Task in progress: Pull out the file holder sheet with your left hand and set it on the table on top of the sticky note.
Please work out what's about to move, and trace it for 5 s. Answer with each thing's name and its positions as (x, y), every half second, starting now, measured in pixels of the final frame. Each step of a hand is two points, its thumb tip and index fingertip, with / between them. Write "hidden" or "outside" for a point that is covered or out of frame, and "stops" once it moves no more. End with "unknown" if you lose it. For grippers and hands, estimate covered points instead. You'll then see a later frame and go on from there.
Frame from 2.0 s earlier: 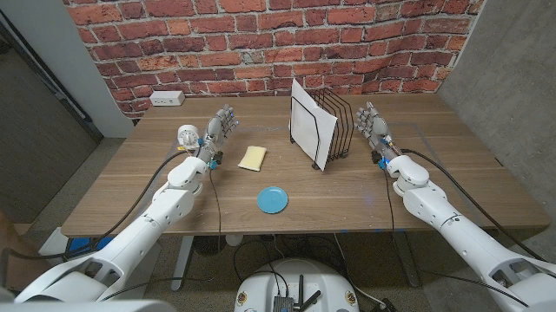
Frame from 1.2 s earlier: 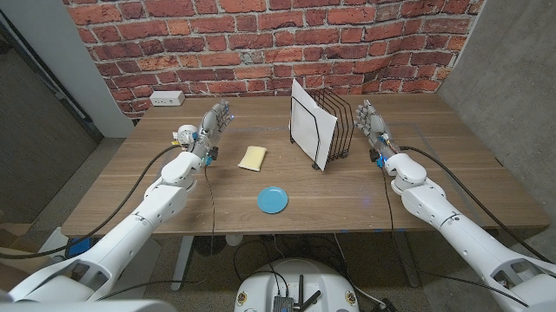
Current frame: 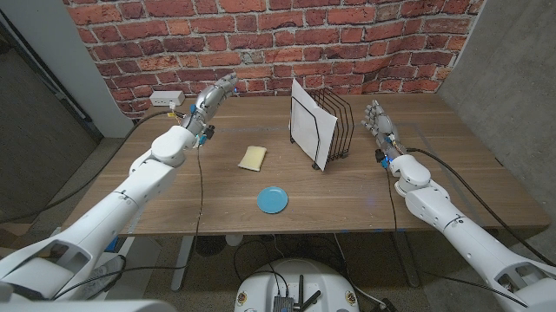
left robot hand: (235, 88)/(235, 75) (247, 75)/(248, 62) (260, 69)/(263, 55) (269, 71)/(278, 54) (278, 75)/(293, 54) (280, 80)/(301, 60) (278, 86)/(303, 71) (277, 90)/(305, 77) (277, 93)/(305, 83) (279, 96)/(307, 87) (282, 99)/(309, 91)

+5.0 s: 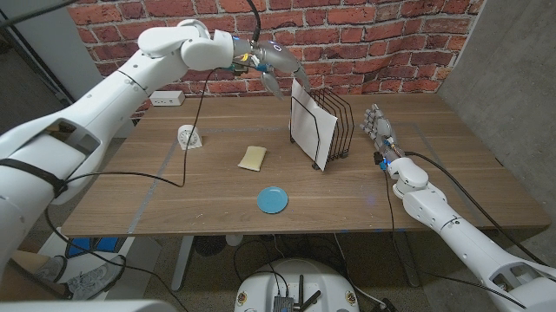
left robot hand: (282, 99)/(309, 91) (287, 100)/(311, 92) (290, 100)/(312, 92) (293, 99)/(312, 93) (297, 98)/(312, 94) (300, 98)/(312, 94) (302, 97)/(312, 94) stops

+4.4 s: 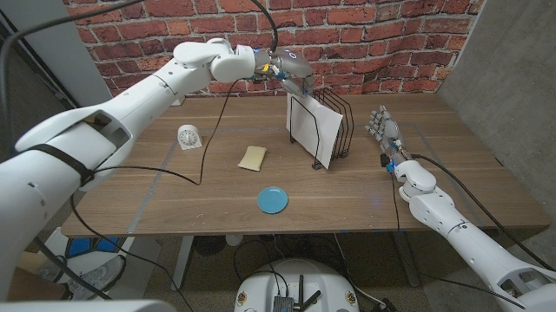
white paper sheet: (313, 126) (314, 124) (315, 122) (315, 118) (313, 113) (312, 107) (310, 100) (309, 94) (306, 87) (301, 79) (294, 70)
left robot hand: (304, 96)/(308, 94) (303, 94)/(307, 91) (303, 91)/(306, 88) (301, 87)/(304, 85) (298, 82)/(301, 79) (295, 76)/(298, 73) (291, 70)/(295, 66) (288, 64)/(292, 60) (283, 57)/(285, 54) (274, 50)/(277, 47) (265, 44)/(268, 41)
right robot hand: (367, 127)/(382, 107) (366, 127)/(382, 106) (366, 127)/(382, 106) (365, 126)/(381, 105) (364, 125)/(379, 104) (364, 124)/(379, 103) (363, 124)/(378, 103) (363, 124)/(377, 102) (362, 123)/(376, 102) stops

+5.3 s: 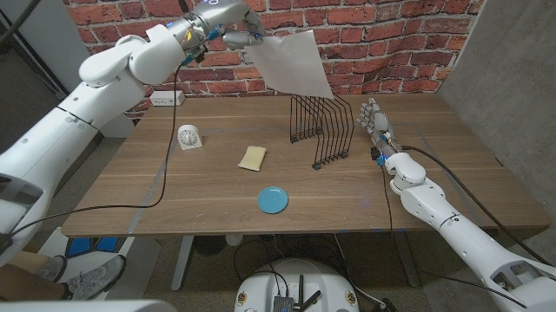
white paper sheet: (290, 65) (280, 61) (272, 63) (264, 70) (258, 76) (255, 82) (253, 90) (254, 95) (256, 99) (258, 102) (259, 106)
left robot hand: (260, 41)/(262, 37) (248, 41)/(250, 38) (239, 45)/(241, 42) (232, 52)/(234, 49) (226, 59)/(228, 56) (223, 66)/(225, 63) (222, 74)/(224, 70) (223, 81)/(225, 78) (225, 87)/(228, 84) (228, 92)/(230, 89) (230, 98)/(233, 94)
right robot hand: (358, 120)/(371, 99) (357, 120)/(369, 99) (356, 121)/(367, 99) (355, 122)/(364, 99) (354, 122)/(362, 99) (353, 123)/(360, 99) (351, 124)/(359, 100) stops

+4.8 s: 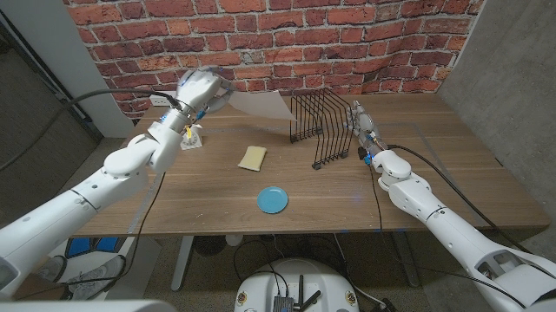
white paper sheet: (259, 104) (260, 110) (262, 116) (263, 122) (265, 127) (267, 132) (265, 136) (263, 140) (262, 142) stops
left robot hand: (229, 95)/(232, 92) (231, 101)/(234, 98) (233, 107)/(236, 104) (235, 113)/(238, 110) (237, 121)/(239, 117) (238, 127)/(240, 123) (237, 132)/(240, 128) (235, 135)/(238, 133) (235, 139)/(239, 136) (235, 142)/(239, 140) (233, 149)/(238, 145)

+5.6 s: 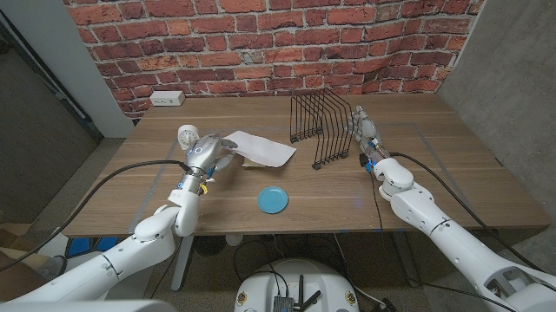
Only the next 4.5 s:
left robot hand: (233, 154)/(237, 146) (235, 158)/(235, 145) (237, 163)/(235, 145) (240, 163)/(235, 144) (242, 156)/(235, 139) (243, 147)/(235, 132) (244, 136)/(234, 124) (240, 125)/(234, 114) (234, 118)/(228, 108) (233, 114)/(228, 106)

